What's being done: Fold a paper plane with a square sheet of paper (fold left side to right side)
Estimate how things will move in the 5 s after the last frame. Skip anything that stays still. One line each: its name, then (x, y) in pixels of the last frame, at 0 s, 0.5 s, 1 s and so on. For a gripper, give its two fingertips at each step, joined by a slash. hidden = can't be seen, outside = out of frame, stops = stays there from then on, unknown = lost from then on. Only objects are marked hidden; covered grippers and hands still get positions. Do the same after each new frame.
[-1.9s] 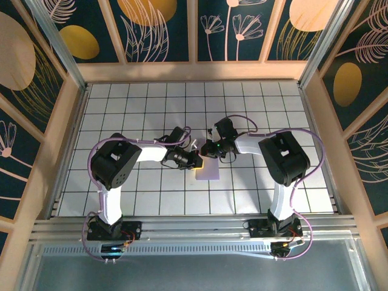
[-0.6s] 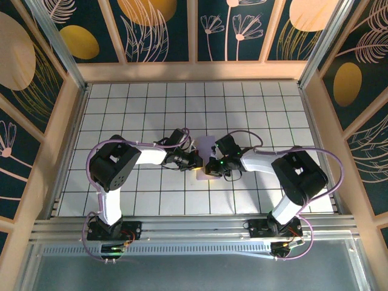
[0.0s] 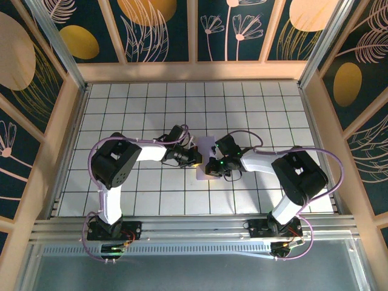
robot's left gripper: (202, 162)/(202, 162) (202, 160)/(202, 160) (201, 152)/(201, 152) (194, 143)/(194, 143) (197, 153)/(197, 153) (205, 146)/(205, 146) (201, 144)/(201, 144) (198, 137)/(198, 137) (190, 135)/(190, 135) (203, 155)/(203, 155) (202, 156)/(202, 156)

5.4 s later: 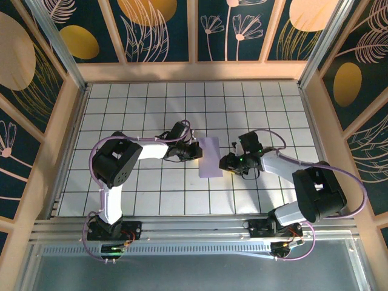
robot's left gripper: (202, 156)/(202, 156) (201, 156)/(201, 156) (201, 156)/(201, 156) (201, 156)/(201, 156) (201, 156)/(201, 156) (200, 154)/(201, 153) (200, 166)/(200, 166) stops
robot's right gripper: (220, 167)/(226, 170) (219, 174)/(225, 176) (217, 174)/(223, 176) (216, 173)/(222, 175) (215, 171)/(221, 173) (216, 170)/(221, 172) (216, 170)/(221, 172) (216, 170)/(222, 172) (217, 172)/(223, 174) (216, 174)/(222, 176) (214, 174)/(220, 176)

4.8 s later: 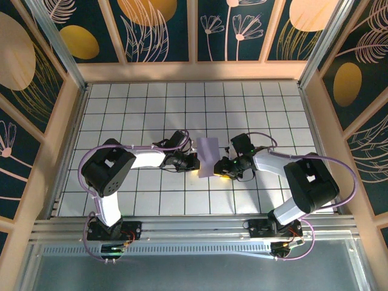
robot's left gripper: (199, 168)/(199, 168) (199, 168)/(199, 168) (199, 168)/(199, 168) (199, 168)/(199, 168) (199, 168)/(199, 168) (198, 168)/(199, 168) (192, 158)/(197, 158) (200, 165)/(211, 170) (210, 168)/(222, 179) (214, 171)/(215, 172) (214, 166)/(214, 166)
robot's right gripper: (214, 174)/(220, 176) (214, 172)/(220, 175) (215, 173)/(221, 175) (213, 166)/(218, 168) (213, 161)/(218, 164) (214, 155)/(218, 158) (216, 155)/(216, 155) (216, 153)/(216, 153) (216, 154)/(216, 154) (216, 154)/(217, 154) (221, 142)/(225, 145)

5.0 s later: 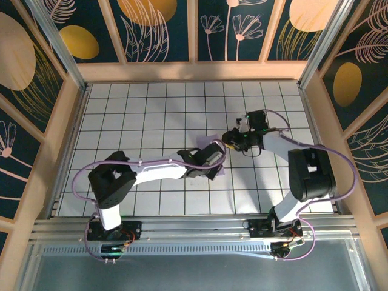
robot's left gripper: (214, 166)/(214, 166) (212, 164)/(212, 164) (214, 166)/(214, 166) (209, 166)/(209, 166) (205, 164)/(205, 164) (201, 164)/(201, 164) stops
robot's right gripper: (221, 142)/(225, 144) (229, 160)/(229, 160) (218, 169)/(218, 169) (219, 172)/(219, 173) stops

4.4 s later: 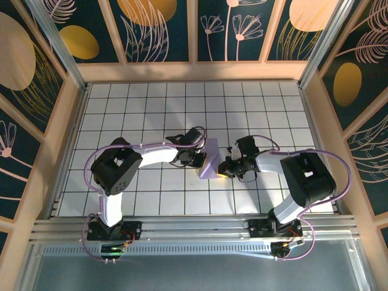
robot's left gripper: (200, 163)/(200, 163) (201, 162)/(201, 162) (201, 161)/(201, 161) (200, 162)/(200, 162) (200, 162)/(200, 162) (200, 162)/(200, 162) (200, 162)/(201, 162) (201, 162)/(201, 162) (201, 162)/(201, 162) (200, 162)/(201, 162) (198, 156)/(200, 156)
robot's right gripper: (217, 174)/(218, 174) (217, 174)/(217, 174) (217, 174)/(217, 174) (217, 174)/(217, 174) (217, 174)/(217, 174) (216, 168)/(216, 168) (207, 164)/(207, 164) (207, 164)/(207, 164) (209, 166)/(209, 166) stops

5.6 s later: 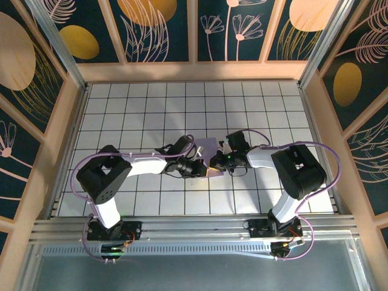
robot's right gripper: (210, 167)/(210, 167) (210, 167)/(210, 167) (210, 167)/(210, 167) (210, 167)/(210, 167) (209, 167)/(210, 167) (208, 162)/(209, 162) (206, 166)/(206, 166) (207, 166)/(207, 166) (212, 162)/(212, 162) (220, 155)/(220, 155) (218, 152)/(218, 152)

